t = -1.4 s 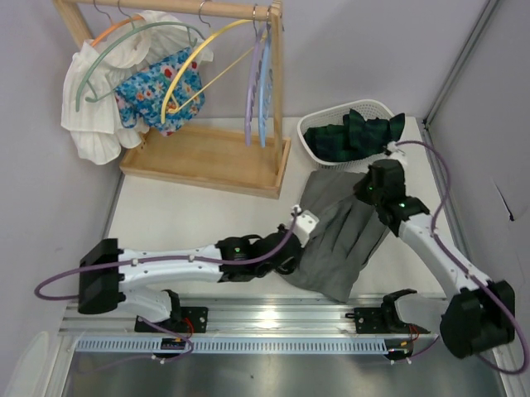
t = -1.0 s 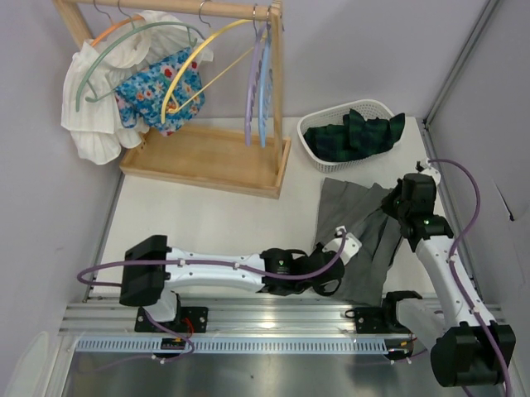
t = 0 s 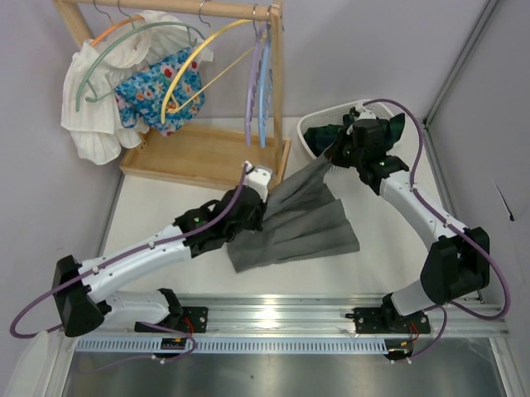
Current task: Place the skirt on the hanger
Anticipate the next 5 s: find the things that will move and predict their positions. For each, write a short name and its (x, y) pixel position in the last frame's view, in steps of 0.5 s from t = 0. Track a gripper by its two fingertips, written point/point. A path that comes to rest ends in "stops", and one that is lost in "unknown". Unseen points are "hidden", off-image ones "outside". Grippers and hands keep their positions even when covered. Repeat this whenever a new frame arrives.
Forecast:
gray skirt: (295, 222) (293, 221) (292, 220) (295, 222) (301, 227) (307, 231) (312, 237) (316, 245) (319, 252) (320, 256) (316, 256)
robot's left gripper: (265, 210)/(265, 210) (268, 236)/(268, 236) (256, 193)/(256, 193) (251, 175)/(251, 175) (250, 201)/(250, 201) (255, 225)/(255, 225) (257, 236)/(257, 236) (258, 238)/(258, 238) (259, 239)/(259, 239) (252, 243)/(254, 253) (239, 217)/(252, 240)
robot's right gripper: (328, 153)/(328, 153) (352, 198)/(352, 198) (344, 192)/(344, 192) (336, 174)/(336, 174) (339, 179)/(339, 179) (342, 222)/(342, 222) (344, 227)/(344, 227) (345, 235)/(345, 235) (344, 231)/(344, 231) (343, 260)/(353, 265) (338, 253)/(358, 261)

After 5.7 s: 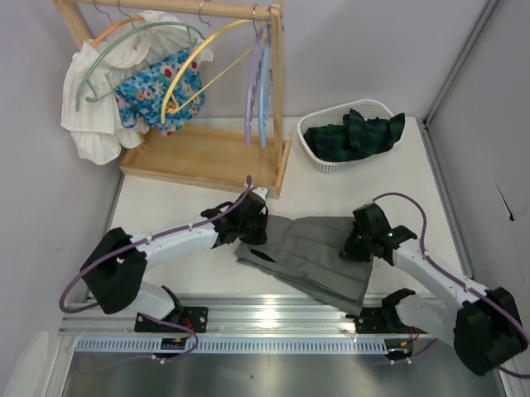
gray skirt: (311, 256) (327, 246) (354, 232) (365, 227) stops
yellow hanger: (207, 63) (207, 63) (207, 63) (207, 63) (207, 63) (207, 63) (207, 63) (207, 63) (207, 62) (193, 61) (175, 67)
robot's left gripper: (266, 240)/(266, 240) (282, 238)/(282, 238) (319, 226)/(319, 226) (294, 185)/(321, 195) (185, 134)/(218, 140) (158, 72)/(186, 79) (180, 66)/(200, 78) (190, 73)/(201, 80) (195, 75)/(198, 77) (184, 71)/(186, 71) (166, 76)/(168, 77)
robot's right gripper: (341, 255)/(341, 255) (351, 233)/(351, 233) (392, 224)/(392, 224) (364, 160)/(390, 171) (315, 194)/(341, 195) (309, 197)/(334, 197) stops

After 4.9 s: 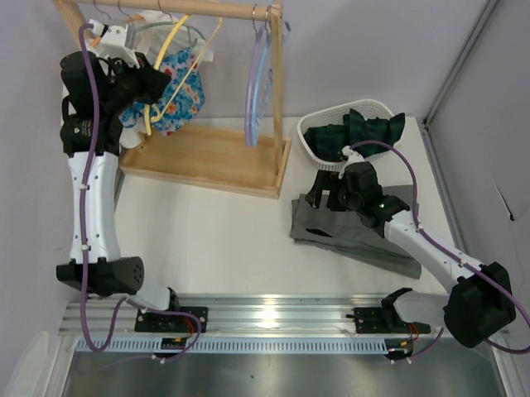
gray skirt: (364, 227) (364, 227) (364, 227) (364, 227) (364, 226) (370, 230) (370, 232) (367, 233) (362, 235) (351, 237) (348, 237)
yellow hanger: (176, 65) (167, 88) (177, 172) (195, 216) (205, 213) (226, 209) (252, 215) (278, 223) (297, 229) (295, 229) (290, 227)
robot's left gripper: (167, 75)/(169, 75) (156, 111)/(158, 111) (165, 196)/(167, 196) (188, 237)/(190, 236) (195, 232)/(197, 232) (207, 231)/(209, 231) (250, 236)/(252, 236) (275, 243)/(277, 244) (296, 250)/(298, 250) (294, 252)/(296, 253) (287, 249)/(289, 249)
robot's right gripper: (306, 198)/(331, 199) (311, 199)/(336, 202) (312, 199)/(338, 202) (294, 223)/(319, 223) (293, 219)/(314, 218) (311, 222)/(312, 222) (328, 225)/(329, 226) (316, 227)/(317, 227) (305, 226)/(306, 226) (292, 224)/(293, 225) (285, 224)/(307, 226)

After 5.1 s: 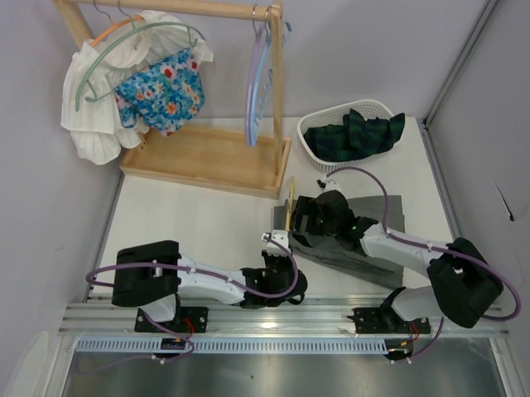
gray skirt: (349, 237) (350, 238) (347, 238) (326, 235) (325, 235) (320, 232) (319, 233) (320, 235) (333, 237) (335, 233) (327, 224)
yellow hanger: (288, 227) (294, 228) (299, 228) (299, 228) (301, 228) (304, 230) (303, 231) (301, 231) (305, 234) (305, 229) (299, 218)
robot's left gripper: (289, 250)/(291, 250) (295, 250)/(297, 250) (299, 252)/(301, 252) (297, 255)/(299, 255) (301, 253)/(303, 253) (304, 252)/(306, 253) (306, 252)/(308, 253) (300, 255)/(302, 256) (307, 253)/(309, 254) (310, 246)/(312, 247) (297, 234)/(299, 234)
robot's right gripper: (288, 222)/(311, 224) (328, 216)/(337, 218) (328, 236)/(330, 237) (304, 231)/(305, 231) (329, 221)/(332, 222) (337, 245)/(337, 245) (324, 241)/(324, 241) (336, 236)/(338, 236) (331, 236)/(335, 237) (320, 231)/(337, 234) (317, 234)/(339, 229)

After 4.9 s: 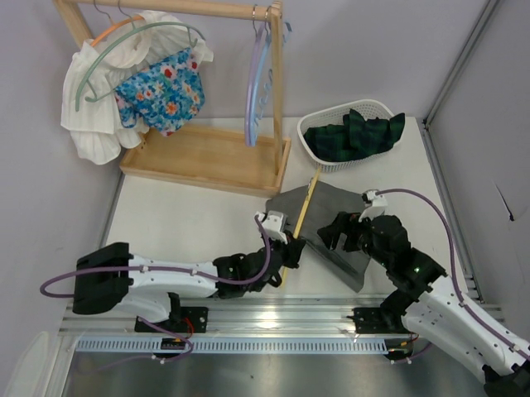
gray skirt: (328, 227) (323, 215) (322, 215) (321, 214) (320, 215) (322, 227) (321, 236) (314, 229) (306, 217) (296, 205) (266, 223)
yellow hanger: (301, 221) (290, 211) (288, 211) (287, 210) (287, 210) (294, 216) (298, 219) (297, 209) (293, 192) (281, 175) (252, 196)
robot's left gripper: (302, 239)/(304, 239) (293, 227)/(295, 227) (292, 227)/(294, 227) (291, 227)/(293, 227) (292, 226)/(294, 226) (298, 231)/(300, 231) (301, 234)/(303, 234) (297, 238)/(298, 238) (287, 221)/(288, 222) (268, 202)/(269, 203) (244, 215)/(245, 217)
robot's right gripper: (319, 231)/(341, 228) (301, 251)/(322, 238) (300, 248)/(325, 231) (298, 240)/(322, 226) (306, 232)/(306, 232) (306, 223)/(306, 223) (306, 222)/(306, 222) (297, 238)/(321, 220) (339, 185)/(368, 187) (323, 193)/(346, 184) (335, 185)/(360, 179)

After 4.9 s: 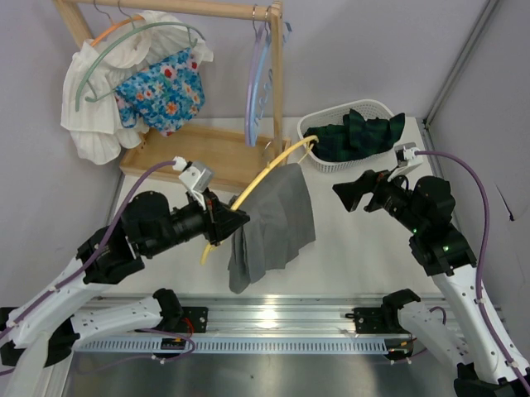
gray skirt: (271, 222) (228, 237) (206, 219) (205, 182) (208, 155) (211, 125) (214, 99) (204, 101) (206, 100) (201, 102) (201, 103)
yellow hanger: (258, 194) (208, 213) (182, 197) (186, 157) (190, 124) (187, 92) (184, 63) (177, 65) (174, 65) stops
robot's left gripper: (246, 213)/(248, 215) (200, 237)/(201, 238) (179, 212)/(182, 212) (189, 165)/(191, 165) (195, 116)/(197, 116) (193, 82)/(195, 82) (188, 72)/(190, 72) (172, 75)/(174, 75) (146, 69)/(176, 67) (114, 119)/(152, 119) (154, 209)/(183, 208)
robot's right gripper: (335, 185)/(359, 179) (335, 187)/(360, 186) (326, 190)/(351, 190) (322, 190)/(347, 190) (324, 189)/(350, 189) (326, 188)/(352, 189) (327, 186)/(353, 189) (328, 188)/(353, 192) (328, 186)/(354, 191) (339, 175)/(367, 181) (354, 180)/(382, 185)

